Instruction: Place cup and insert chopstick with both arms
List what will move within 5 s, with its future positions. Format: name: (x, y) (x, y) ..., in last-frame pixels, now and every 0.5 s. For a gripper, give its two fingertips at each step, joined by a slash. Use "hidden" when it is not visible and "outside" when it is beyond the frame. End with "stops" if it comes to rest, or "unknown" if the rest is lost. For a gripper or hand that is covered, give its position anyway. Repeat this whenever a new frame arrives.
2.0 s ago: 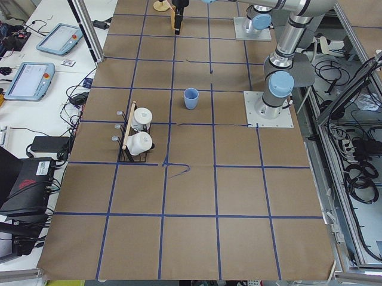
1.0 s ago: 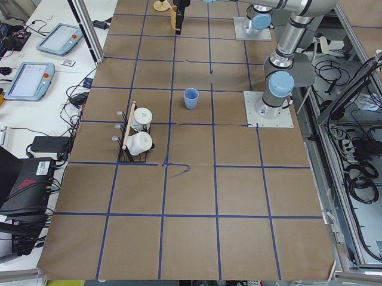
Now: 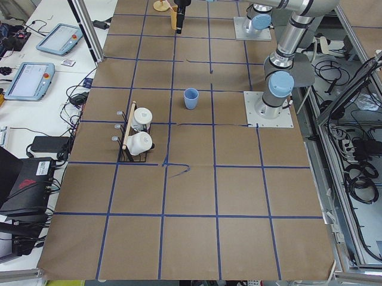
light blue cup: (191, 99) (191, 99) (191, 99) (190, 98) (188, 95) (186, 92) (178, 79) (165, 59) (159, 55) (155, 53) (153, 52)
right gripper: (179, 33)/(179, 31) (179, 40)/(179, 37) (185, 70)/(185, 67) (188, 87)/(187, 84) (187, 86)/(186, 83) (185, 84)/(185, 81) (177, 72)/(177, 69) (165, 52)/(165, 49) (160, 48)/(160, 45) (156, 47)/(156, 44) (158, 44)/(158, 41)

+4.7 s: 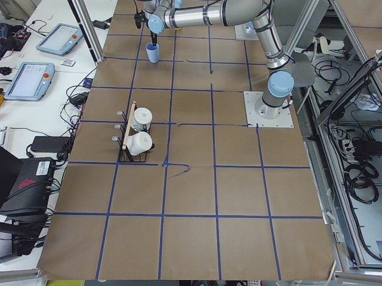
pink chopstick: hidden hidden hidden (150, 14) (150, 25) (151, 34) (152, 42) stops
right gripper: (155, 46)/(155, 44) (161, 42)/(161, 39) (167, 37)/(167, 34) (173, 36)/(173, 34) (179, 41)/(179, 39) stops
left gripper: outside outside outside (150, 7)/(150, 5) (149, 15)/(149, 14) (149, 23)/(149, 22) (150, 31)/(150, 29) (149, 29)/(149, 26) (147, 27)/(148, 24) outside outside

